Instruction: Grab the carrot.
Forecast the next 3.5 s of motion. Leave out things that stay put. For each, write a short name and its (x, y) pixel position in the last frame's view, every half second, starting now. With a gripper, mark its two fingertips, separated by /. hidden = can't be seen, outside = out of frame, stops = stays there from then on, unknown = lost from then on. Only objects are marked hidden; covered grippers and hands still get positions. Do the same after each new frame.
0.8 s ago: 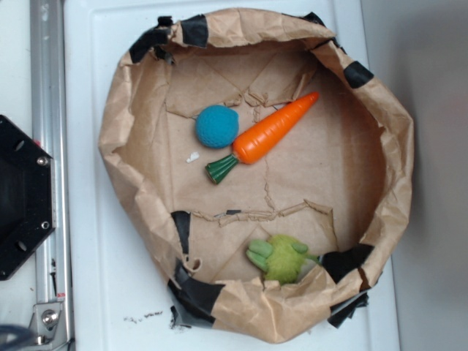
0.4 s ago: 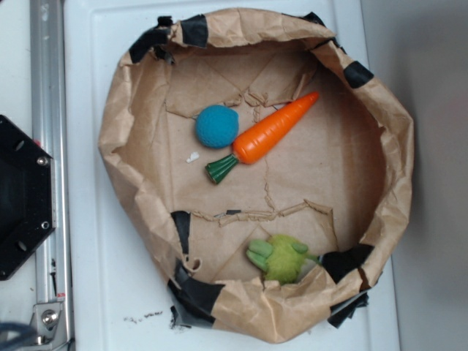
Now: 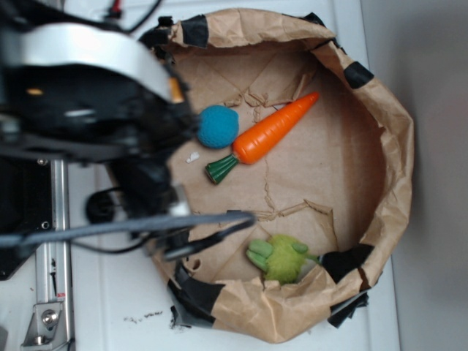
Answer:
orange toy carrot: (264, 137) (266, 136) (272, 136) (284, 138) (302, 148) (306, 139) (310, 139) (290, 142)
blue ball: (217, 127) hidden hidden (231, 132) (240, 145) hidden hidden (224, 146)
black robot gripper: (150, 201)/(143, 99) (217, 185)/(210, 94) (265, 173)/(256, 94) (283, 167)/(270, 104) (301, 167)/(284, 132) (307, 161)/(292, 126) (310, 160)/(295, 126) (283, 165)/(270, 128)

